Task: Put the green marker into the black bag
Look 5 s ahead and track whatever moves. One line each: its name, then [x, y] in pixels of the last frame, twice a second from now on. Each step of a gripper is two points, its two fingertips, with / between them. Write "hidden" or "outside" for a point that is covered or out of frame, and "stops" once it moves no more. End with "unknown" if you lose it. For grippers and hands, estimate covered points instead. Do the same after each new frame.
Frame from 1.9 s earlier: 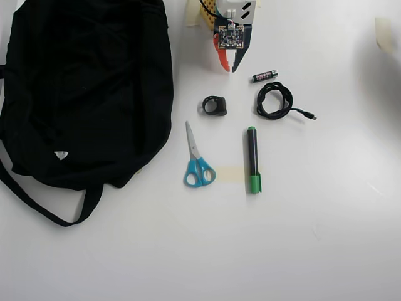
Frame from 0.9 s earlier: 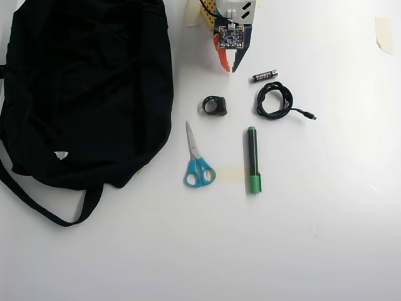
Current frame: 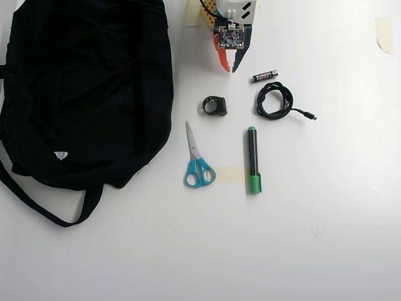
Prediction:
gripper: [233, 72]/[232, 72] [233, 72]/[232, 72] [233, 76]/[233, 76] [243, 92]/[243, 92] [251, 110]/[251, 110] [250, 135]/[250, 135] [251, 163]/[251, 163] [254, 178]/[254, 178] [263, 179]/[263, 179] [261, 146]/[261, 146] [270, 128]/[270, 128]

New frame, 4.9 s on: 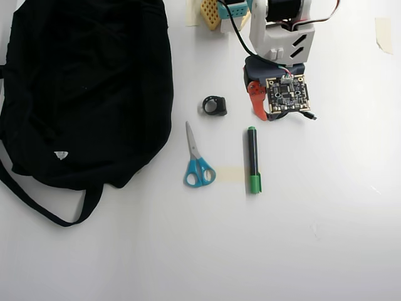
gripper: [270, 128]/[270, 128] [270, 123]/[270, 123] [271, 119]/[271, 119] [270, 131]/[261, 138] [275, 145]/[258, 156] [276, 131]/[255, 147] [272, 133]/[254, 151] [272, 145]/[254, 162] [281, 153]/[261, 170] [290, 147]/[274, 161] [280, 147]/[263, 164]

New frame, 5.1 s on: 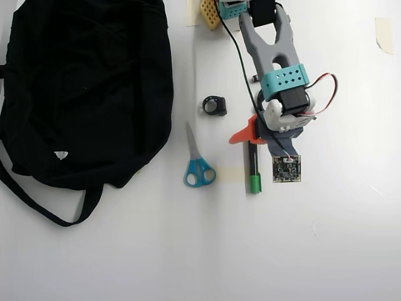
green marker: [254, 160] [254, 160] [254, 160] [254, 160] [254, 160] [254, 160] [255, 160] [263, 159] [264, 159] [264, 159] [265, 154]
gripper: [276, 147]/[257, 165] [270, 147]/[250, 166] [269, 150]/[250, 168] [270, 151]/[251, 169] [269, 152]/[251, 170] [269, 152]/[253, 168] [269, 152]/[261, 160] [270, 152]/[264, 157] [270, 152]/[267, 155] [270, 152]/[267, 155] [272, 148]/[269, 151]

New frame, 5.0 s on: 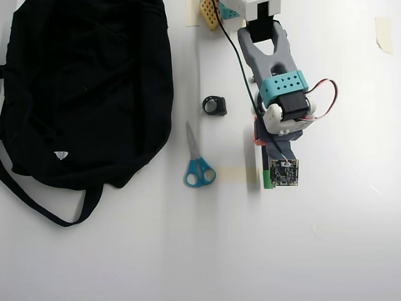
green marker: [265, 154] [264, 150] [264, 134] [251, 117] [230, 99] [188, 85] [141, 71] [94, 57] [94, 61] stops
gripper: [272, 148]/[269, 151] [271, 144]/[268, 147] [272, 136]/[269, 139] [266, 111]/[263, 114] [241, 98]/[237, 100] [198, 93]/[193, 93] [130, 65]/[126, 63] [90, 39]/[85, 34] [135, 62]/[110, 49] [237, 88]/[237, 88] [239, 70]/[239, 70]

